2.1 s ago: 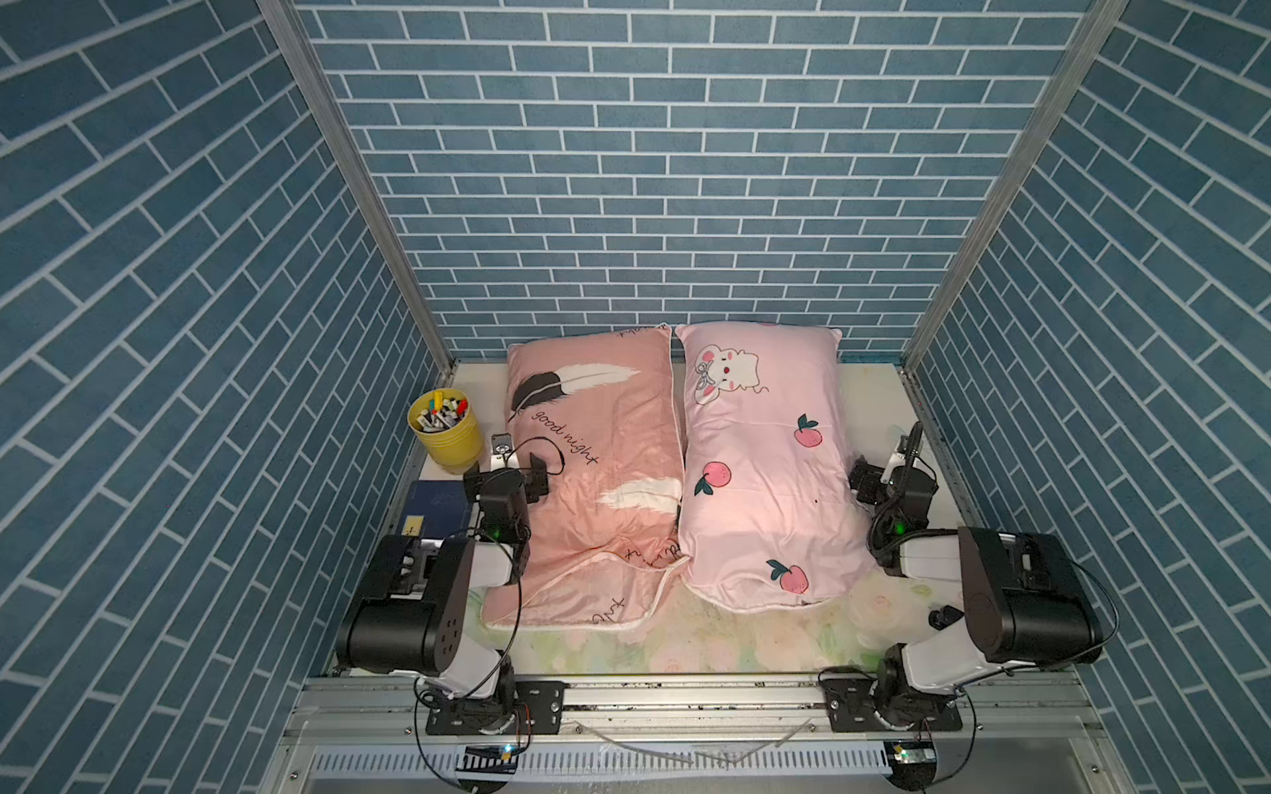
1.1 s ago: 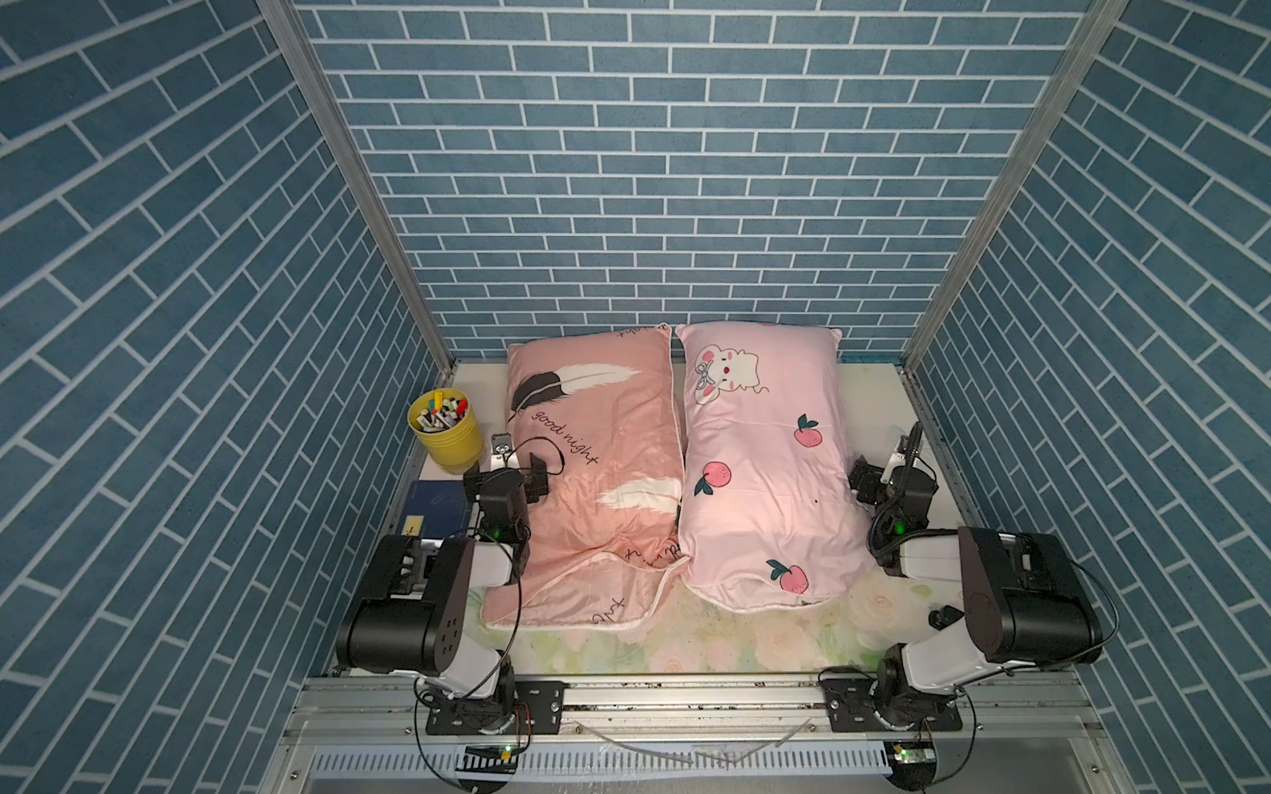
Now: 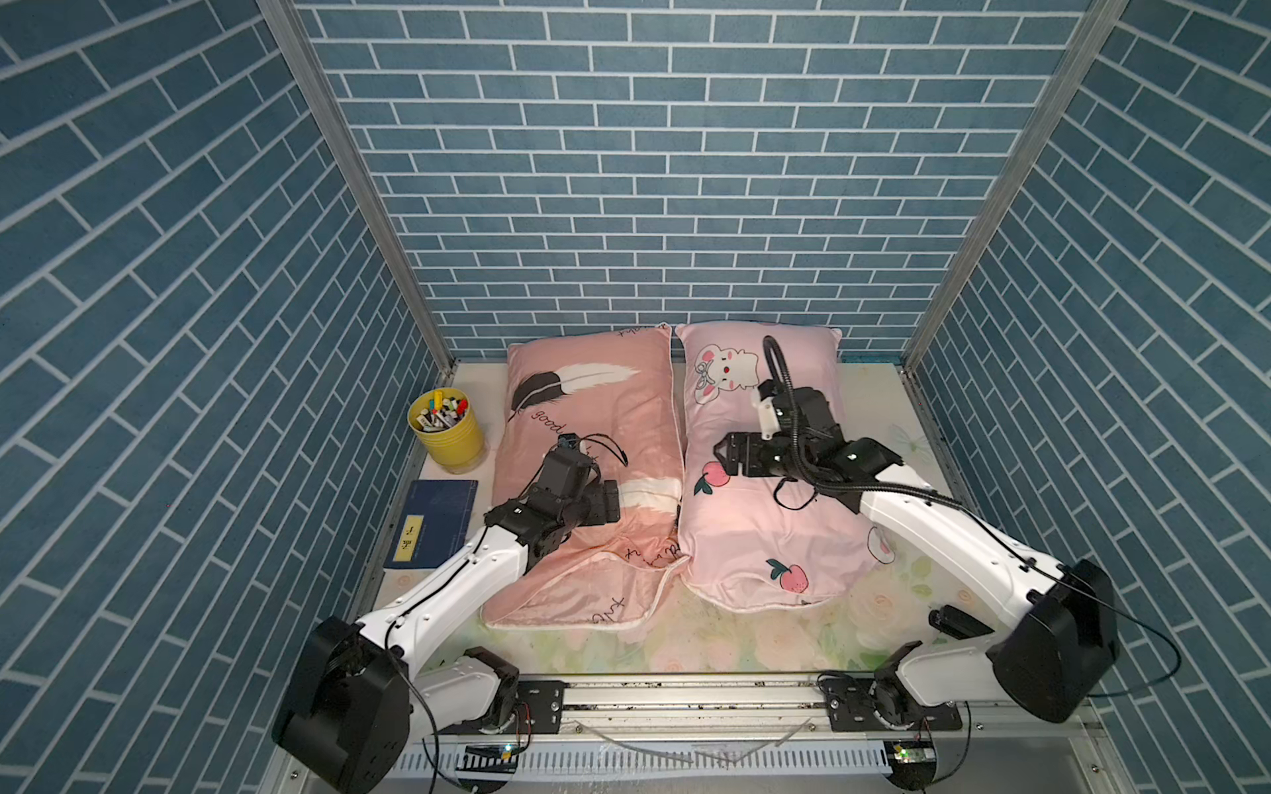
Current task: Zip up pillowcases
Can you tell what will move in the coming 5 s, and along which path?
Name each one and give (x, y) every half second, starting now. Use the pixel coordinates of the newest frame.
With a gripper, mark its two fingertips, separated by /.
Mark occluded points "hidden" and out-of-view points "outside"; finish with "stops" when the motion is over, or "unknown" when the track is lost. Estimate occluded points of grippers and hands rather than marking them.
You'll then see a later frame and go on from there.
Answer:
pink peach-print pillow: (770, 466) (771, 466) (788, 467) (807, 468) stops
left gripper: (618, 492)/(618, 512) (619, 500)/(619, 518) (618, 496)/(618, 514) (619, 494)/(619, 512) (618, 494)/(618, 512) (617, 494)/(617, 512) (615, 495)/(615, 513) (616, 501)/(616, 520) (641, 524)/(635, 545) (679, 573)/(673, 580) (688, 569)/(682, 575)
right gripper: (715, 447)/(721, 466) (677, 463)/(683, 477) (690, 474)/(697, 487) (696, 497)/(702, 510) (677, 535)/(677, 550) (684, 562)/(683, 573) (682, 565)/(683, 572) (688, 568)/(690, 574) (692, 566)/(694, 572) (685, 558)/(687, 564) (684, 557)/(686, 563)

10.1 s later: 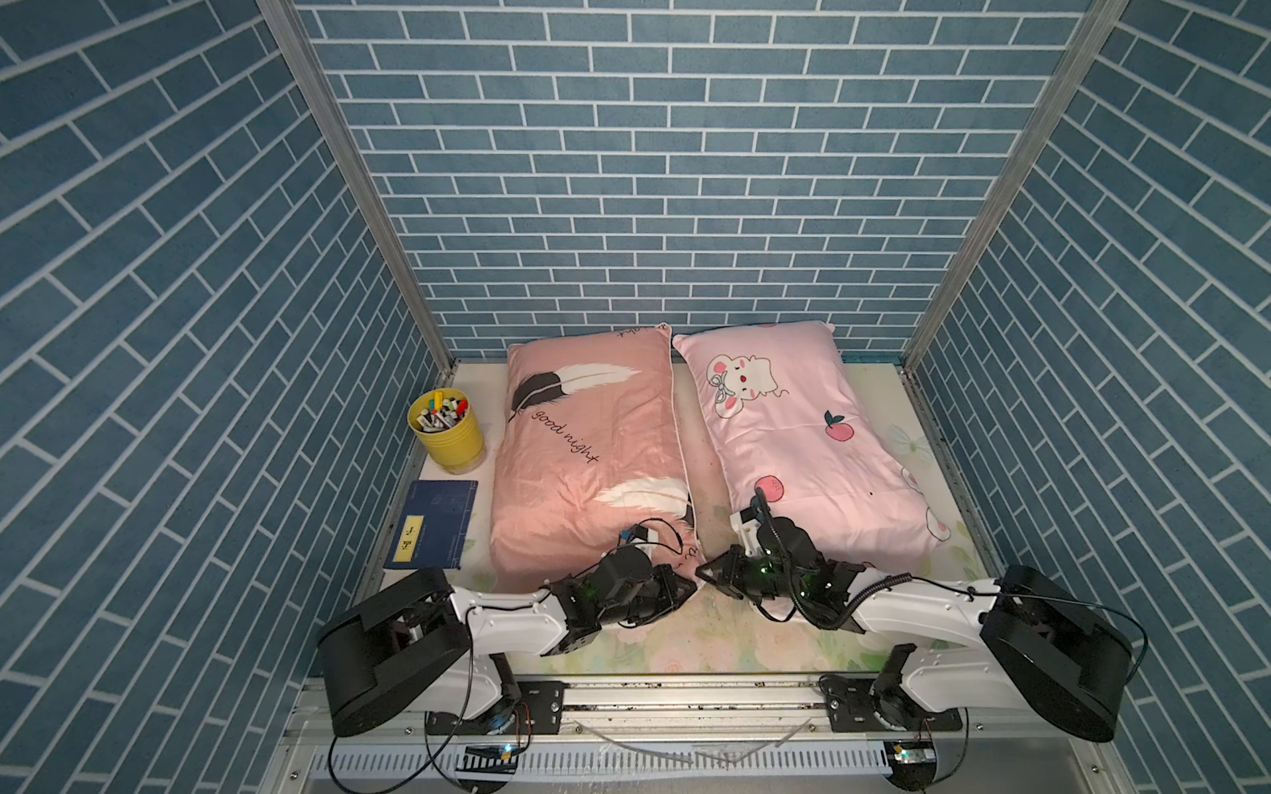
left gripper: (697, 584)/(695, 588) (698, 584)/(696, 588) (693, 584)/(692, 588) (678, 587)/(676, 590) (658, 592)/(656, 596) (640, 595)/(638, 599) (626, 598)/(624, 602) (609, 601)/(607, 605) (591, 604)/(589, 608) (574, 605)/(572, 609) (562, 605)/(560, 609)
right gripper: (697, 570)/(699, 576) (698, 570)/(700, 576) (705, 568)/(707, 574) (715, 561)/(717, 567) (724, 553)/(726, 559) (729, 546)/(731, 552) (730, 534)/(732, 540) (729, 518)/(731, 524) (732, 502)/(734, 508) (737, 494)/(739, 500) (739, 492)/(741, 498)

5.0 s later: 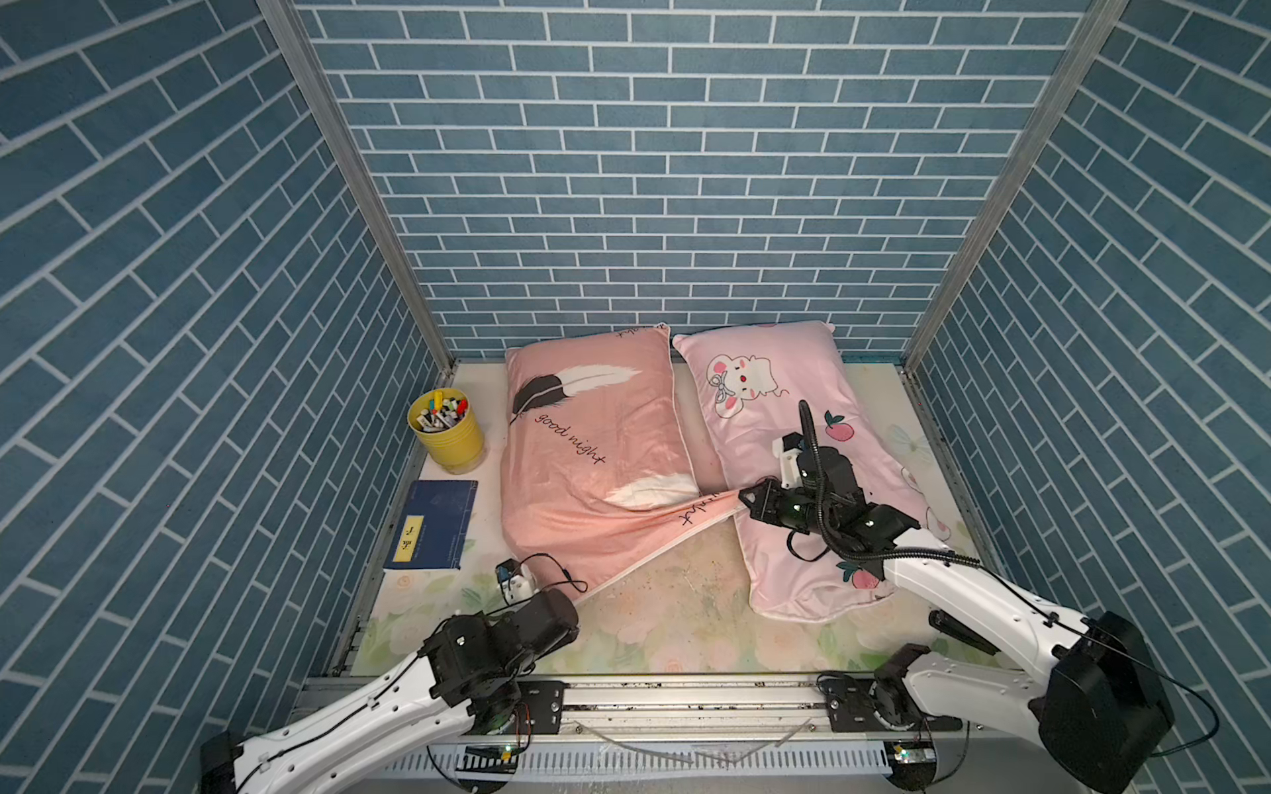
pink peach-print pillow: (808, 468) (808, 468) (808, 468) (808, 468) (800, 468) (774, 465) (773, 466) (773, 461) (770, 454) stops
left gripper: (562, 605)/(560, 609) (572, 582)/(574, 593) (625, 550)/(627, 572) (672, 532)/(670, 559) (602, 525)/(605, 549) (666, 503)/(666, 525) (739, 490)/(738, 509) (757, 474)/(753, 488) (743, 457)/(739, 470) (734, 448)/(730, 460) (733, 447)/(729, 459)
right gripper: (739, 492)/(741, 498) (733, 497)/(737, 505) (770, 495)/(770, 513) (832, 491)/(826, 518) (817, 498)/(812, 522) (772, 491)/(769, 505) (801, 492)/(803, 507) (859, 505)/(862, 521) (854, 515)/(863, 535) (832, 519)/(852, 543) (832, 512)/(850, 534)

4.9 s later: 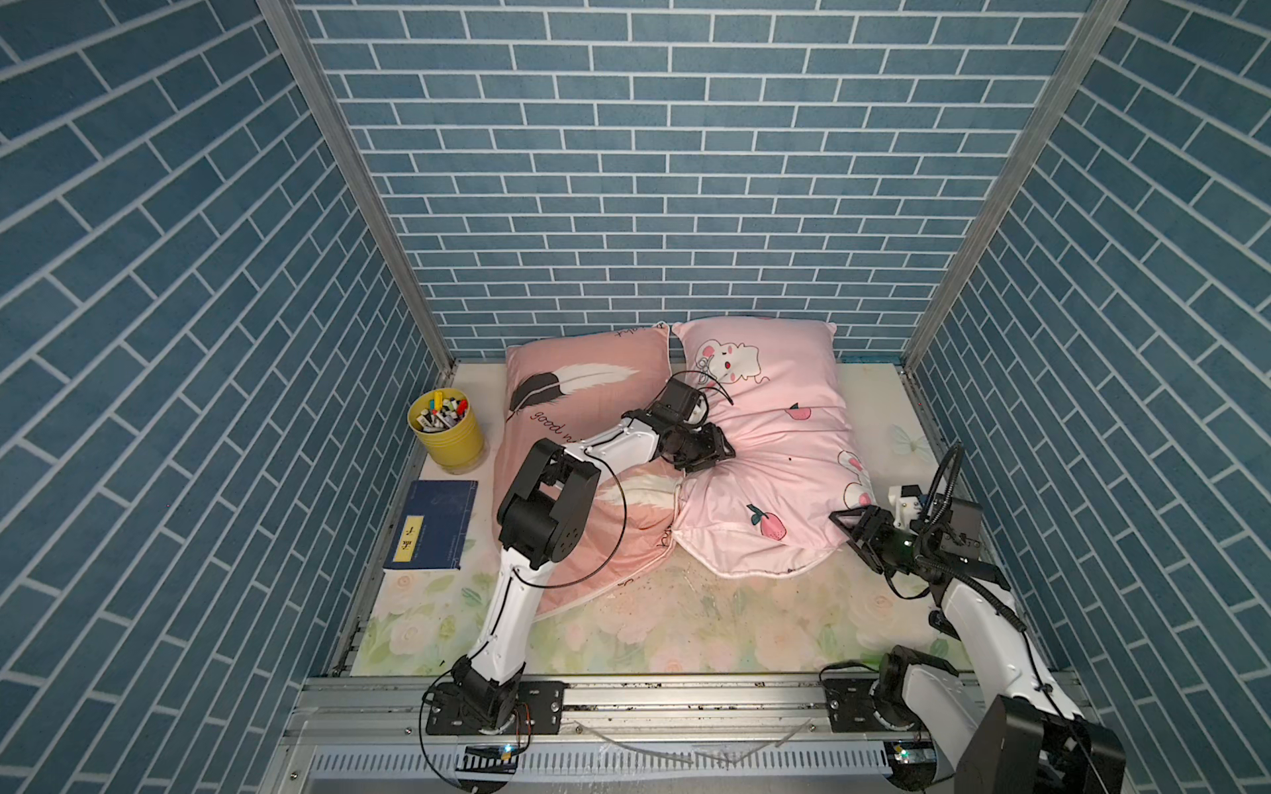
left gripper: (733, 447)/(729, 459) (733, 447)/(729, 459) (730, 444)/(726, 456) (729, 443)/(725, 453) (727, 442)/(723, 452) (720, 438)/(716, 449) (701, 429)/(697, 445) (751, 477)/(735, 504) (815, 546)/(806, 559) (827, 561)/(818, 572) (830, 558)/(818, 572)
right gripper: (830, 514)/(850, 538) (842, 504)/(854, 520) (836, 515)/(850, 535) (831, 511)/(847, 536) (836, 510)/(847, 526) (840, 516)/(846, 523) (842, 522)/(846, 528) (842, 532)/(846, 538) (839, 540)/(843, 548) stops

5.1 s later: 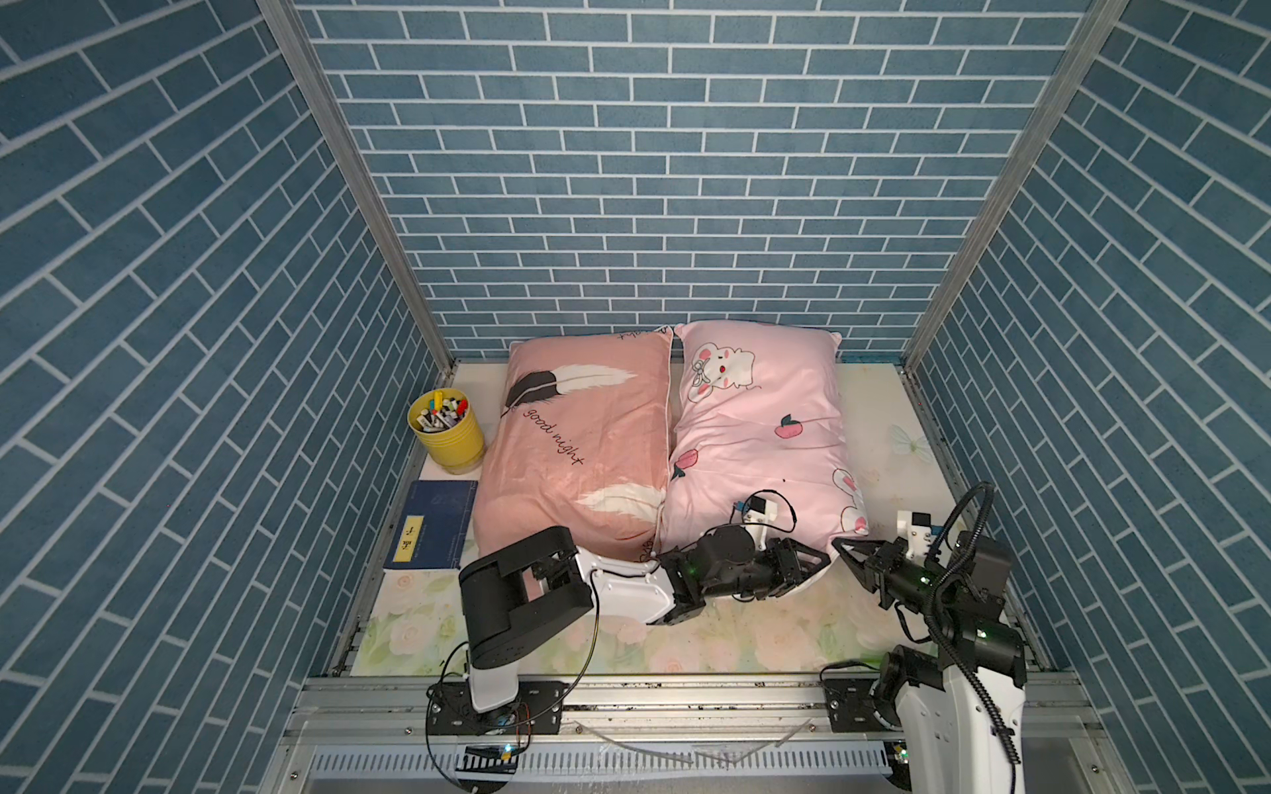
right gripper: (832, 540)/(836, 548) (826, 538)/(833, 549) (819, 540)/(829, 552) (817, 541)/(826, 552) (818, 549)/(826, 561) (818, 568)/(827, 582) (823, 576)/(828, 584) (824, 562)/(828, 570) stops

